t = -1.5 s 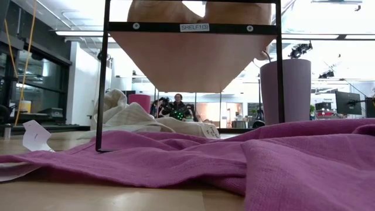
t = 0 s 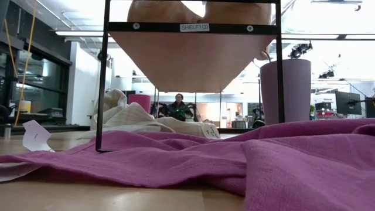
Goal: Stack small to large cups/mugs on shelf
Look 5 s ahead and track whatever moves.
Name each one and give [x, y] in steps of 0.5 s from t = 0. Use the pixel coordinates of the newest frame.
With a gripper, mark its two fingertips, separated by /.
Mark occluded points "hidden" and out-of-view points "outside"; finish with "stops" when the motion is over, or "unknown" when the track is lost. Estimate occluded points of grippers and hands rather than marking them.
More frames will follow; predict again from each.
robot's left gripper: [170, 9]/[167, 8] [169, 10]/[167, 9] [169, 10]/[167, 9] [170, 10]/[167, 10] [165, 11]/[163, 11] [155, 13]/[154, 13] [147, 19]/[146, 19] [148, 19]/[147, 19] [154, 15]/[154, 15] [156, 18]/[156, 17] [146, 28]/[146, 28]
robot's right gripper: outside outside outside outside outside outside outside outside outside outside [231, 14]/[232, 15]

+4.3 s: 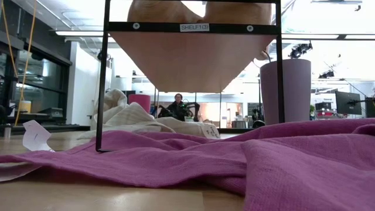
robot's left gripper: [157, 16]/[157, 15] [148, 27]/[148, 26] [135, 35]/[134, 34] [133, 37]/[132, 37] [132, 35]/[131, 33] [128, 41]/[127, 39] [119, 38]/[117, 36] [109, 24]/[108, 22] [109, 29]/[109, 27] [113, 34]/[113, 32] [114, 36]/[114, 34]
robot's right gripper: outside outside/[231, 1] [241, 23]/[243, 24] [248, 29]/[249, 30] [257, 42]/[258, 43] [266, 47]/[267, 49] [260, 35]/[261, 37] [255, 28]/[256, 31] [265, 65]/[268, 66] [273, 91]/[276, 91] [274, 103]/[277, 103]

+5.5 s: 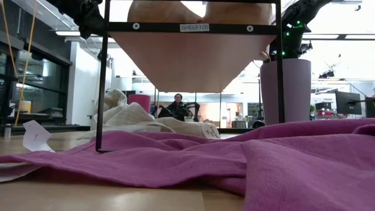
robot's right gripper: [274, 103]/[278, 103] [274, 109]/[277, 109] [275, 116]/[278, 116] [276, 116]/[276, 116] [273, 89]/[273, 89] [259, 46]/[259, 46] [239, 29]/[239, 29] [227, 21]/[227, 21] [219, 24]/[219, 24] [216, 30]/[216, 30] [214, 35]/[214, 35]

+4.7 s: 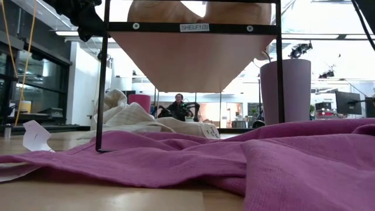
robot's right gripper: [216, 30]/[216, 30] [214, 36]/[214, 36] [214, 41]/[214, 41] [216, 45]/[216, 45] [211, 44]/[211, 44] [210, 45]/[210, 45] [210, 44]/[210, 45] [210, 43]/[210, 45] [206, 38]/[206, 40] [200, 20]/[201, 22] outside/[245, 1]

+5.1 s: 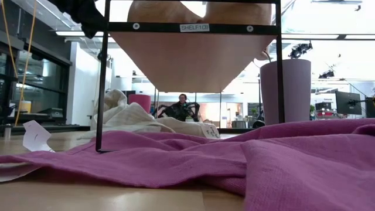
robot's left gripper: [113, 32]/[112, 29] [111, 23]/[109, 19] outside outside outside outside outside outside outside outside outside
robot's right gripper: outside/[247, 2] [260, 35]/[261, 38] [267, 30]/[268, 33] [270, 32]/[272, 35] [278, 31]/[279, 33] [286, 21]/[287, 24] [291, 15]/[292, 19] [296, 15]/[296, 18] [299, 13]/[300, 16] stops

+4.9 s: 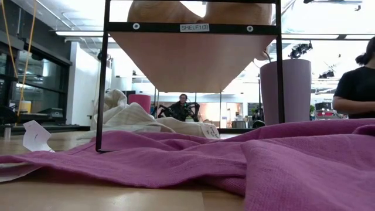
light blue cup: hidden hidden hidden hidden [30, 14] [89, 9] [124, 6] hidden hidden hidden hidden
robot's left gripper: outside outside outside outside outside [96, 10]/[96, 10] [126, 17]/[126, 17] [141, 29]/[141, 29] [155, 26]/[155, 26] [156, 33]/[156, 33] [163, 36]/[163, 36]
robot's right gripper: [300, 12]/[300, 16] [300, 12]/[300, 16] [300, 12]/[300, 16] [300, 12]/[300, 16] [299, 12]/[299, 16] [299, 12]/[299, 15] [284, 9]/[285, 13] [277, 17]/[278, 20] stops

